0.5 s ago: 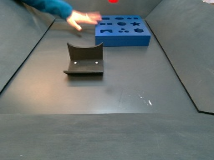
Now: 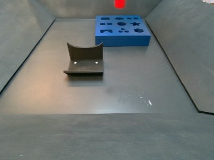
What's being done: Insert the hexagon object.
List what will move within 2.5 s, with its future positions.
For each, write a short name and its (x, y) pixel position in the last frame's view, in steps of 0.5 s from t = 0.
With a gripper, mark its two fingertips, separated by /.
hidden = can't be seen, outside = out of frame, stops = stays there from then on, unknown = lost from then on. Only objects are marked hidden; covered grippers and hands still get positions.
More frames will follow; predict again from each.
red hexagonal peg: (120, 2) (133, 6) (143, 10) (143, 14) (141, 17) (140, 18)
robot gripper: outside outside outside (139, 6)/(150, 6) (136, 9)/(147, 10) (135, 11)/(147, 13)

